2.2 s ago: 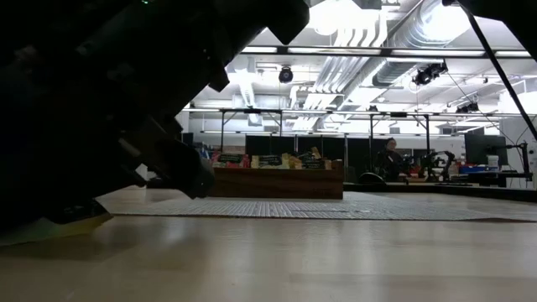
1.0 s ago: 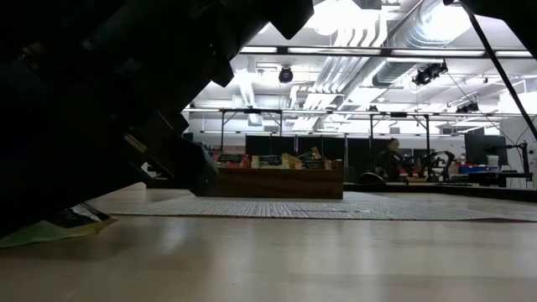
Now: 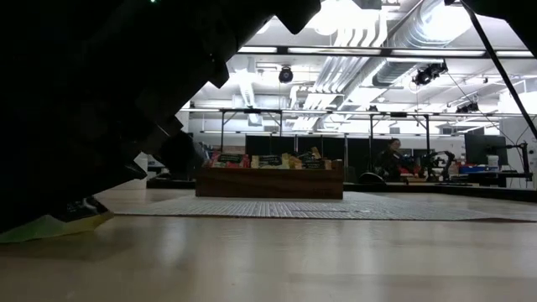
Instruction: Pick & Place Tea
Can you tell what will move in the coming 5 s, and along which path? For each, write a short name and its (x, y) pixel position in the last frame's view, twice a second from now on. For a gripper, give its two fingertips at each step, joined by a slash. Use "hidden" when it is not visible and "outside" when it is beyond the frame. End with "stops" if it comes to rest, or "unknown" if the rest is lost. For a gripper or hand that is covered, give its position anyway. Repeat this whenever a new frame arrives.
green and yellow tea packet: (46, 221) (46, 220) (47, 217) (52, 213) (91, 165) (151, 89) (186, 12) hidden hidden hidden hidden
robot's left gripper: (18, 198)/(32, 159) (32, 174)/(33, 171) (33, 183)/(33, 182) (65, 182)/(65, 182) (63, 187)/(63, 187) (150, 73)/(150, 73) outside outside outside outside outside
robot's right gripper: outside outside outside (41, 209)/(41, 209) outside outside outside outside outside outside outside

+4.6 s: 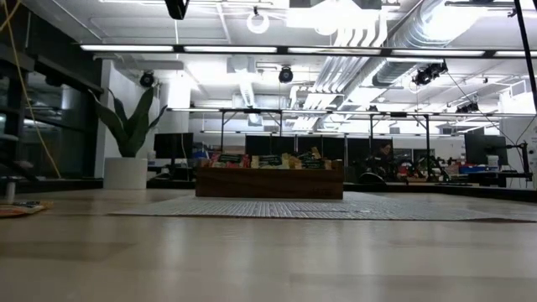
green and yellow tea packet: hidden hidden hidden hidden hidden hidden (272, 101) (270, 130) (272, 146) (273, 157) (271, 157)
robot's left gripper: outside outside outside outside outside outside (153, 24)/outside (113, 30)/outside (88, 42)/outside (80, 55)/(78, 10) (72, 58)/(71, 11)
robot's right gripper: outside outside outside outside outside (280, 20)/(280, 20) (277, 88)/(277, 88) (277, 121)/(277, 121) (277, 134)/(277, 134) (277, 141)/(277, 141) (274, 144)/(274, 144)

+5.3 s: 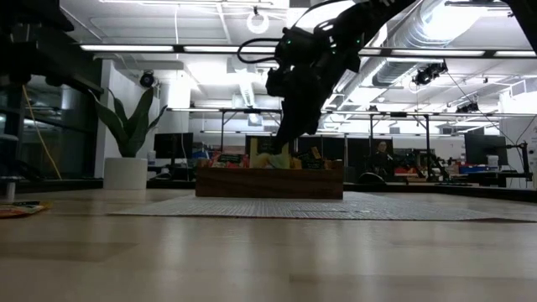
robot's left gripper: (67, 59)/(66, 12) (61, 62)/(58, 13) (59, 65)/(56, 17) (28, 104)/(28, 67) outside outside (13, 150)/(7, 134) (3, 161)/outside (7, 160)/outside (3, 160)/outside outside
robot's right gripper: (274, 147)/(274, 147) (275, 144)/(276, 148) (268, 108)/(271, 114) (231, 55)/(232, 56) (153, 46)/(153, 46) (47, 99)/(47, 99) (27, 149)/(27, 149) (7, 161)/(7, 161) (5, 183)/(5, 183) outside outside

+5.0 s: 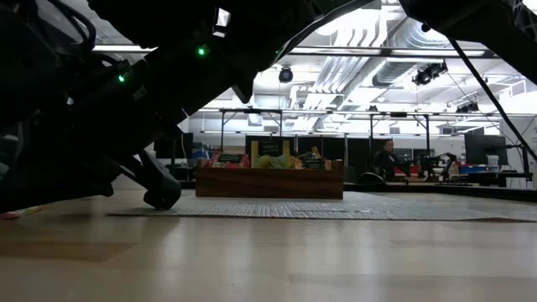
orange and red tea packet: (8, 211) (8, 211) (8, 211) (10, 210) (18, 209) (21, 208) (23, 208) (32, 206) (76, 178) hidden hidden
robot's left gripper: outside outside outside outside outside/(14, 190) (5, 202)/(5, 202) (8, 200)/(8, 200) (25, 194)/(25, 194) (78, 139)/(78, 139) (127, 6)/(127, 6) outside
robot's right gripper: outside outside outside outside outside outside outside (80, 85)/(80, 86) outside outside outside

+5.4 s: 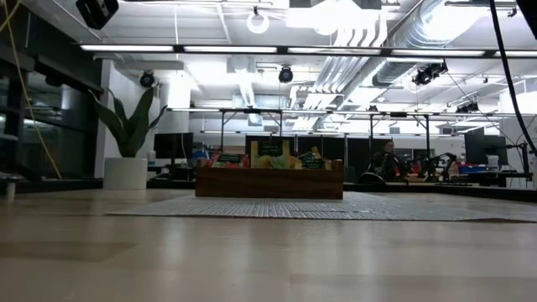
orange and red tea packet: hidden hidden hidden hidden hidden (216, 13) (269, 31) (317, 48) (327, 112) (318, 142) (316, 149)
robot's left gripper: outside outside outside outside outside outside (135, 4)/outside stops
robot's right gripper: outside outside outside outside outside (218, 4)/(218, 4) outside (316, 38)/(316, 38) (326, 105)/(326, 105) (316, 135)/(316, 135) (315, 142)/(315, 142)

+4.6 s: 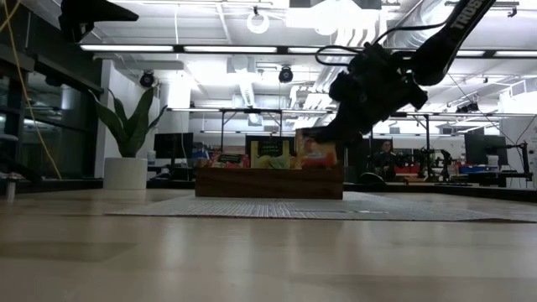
orange and red tea packet: (316, 148) (316, 149) (315, 160) (314, 169) stops
robot's right gripper: (315, 140)/(315, 140) (315, 142)/(315, 142) (314, 158)/(314, 158) (315, 158)/(315, 160) (302, 125)/(301, 134) (289, 123)/(293, 130) (279, 135)/(288, 143) (290, 151)/(300, 159) (285, 126)/(293, 134) (270, 94)/(272, 104) (268, 66)/(268, 71)

